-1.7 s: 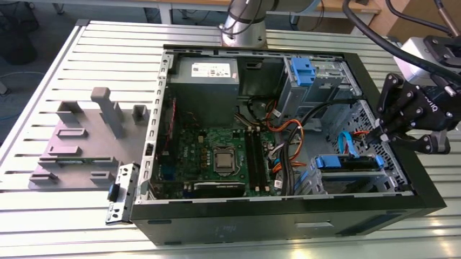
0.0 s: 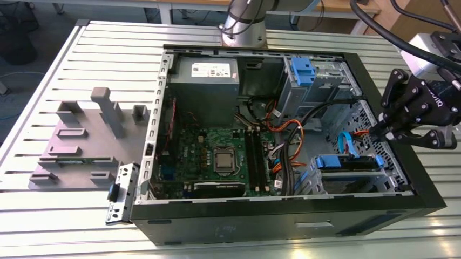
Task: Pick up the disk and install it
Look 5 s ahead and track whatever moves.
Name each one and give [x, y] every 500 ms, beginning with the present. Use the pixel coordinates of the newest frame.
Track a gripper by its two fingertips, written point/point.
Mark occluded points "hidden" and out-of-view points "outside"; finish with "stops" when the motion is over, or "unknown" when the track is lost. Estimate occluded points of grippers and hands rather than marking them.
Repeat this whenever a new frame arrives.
gripper: [382, 134]/[383, 136] [380, 130]/[385, 140] [384, 125]/[389, 135] [385, 123]/[390, 134] [385, 125]/[390, 136] [383, 126]/[388, 136] [381, 124]/[386, 135] [382, 124]/[388, 135] stops

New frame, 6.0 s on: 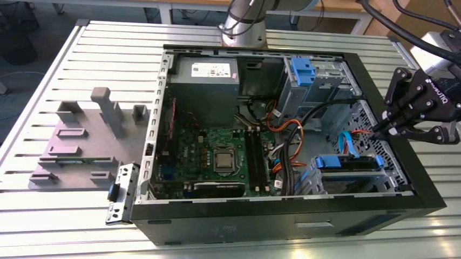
gripper: [384, 130]/[386, 133] [384, 131]/[385, 134] [385, 135]/[386, 138] [384, 139]/[386, 142] [384, 142]/[386, 145] [384, 144]/[385, 147] [382, 145]/[383, 148] stops

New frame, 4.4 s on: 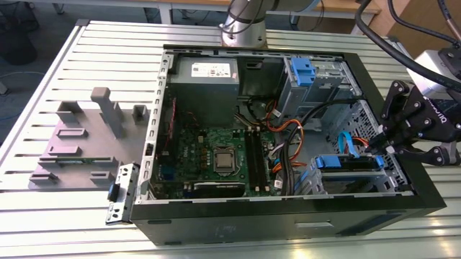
gripper: [380, 144]/[384, 151] [380, 144]/[383, 151] [379, 145]/[383, 152] [379, 145]/[383, 152] [378, 143]/[384, 154] [378, 143]/[384, 154] [381, 139]/[387, 151] [383, 139]/[389, 151] [387, 139]/[393, 150] stops

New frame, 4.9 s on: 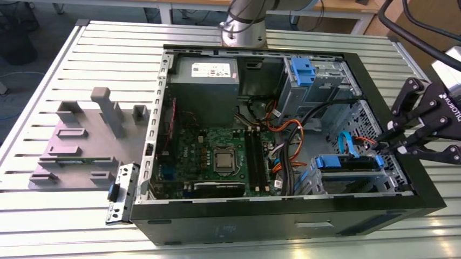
gripper: [388, 139]/[394, 151] [387, 139]/[392, 150] [385, 140]/[391, 151] [385, 140]/[390, 151] [385, 141]/[390, 150] [387, 144]/[388, 148] [386, 144]/[388, 148] [380, 145]/[382, 148] [378, 145]/[380, 149] [379, 147]/[380, 150] [379, 149]/[380, 152]

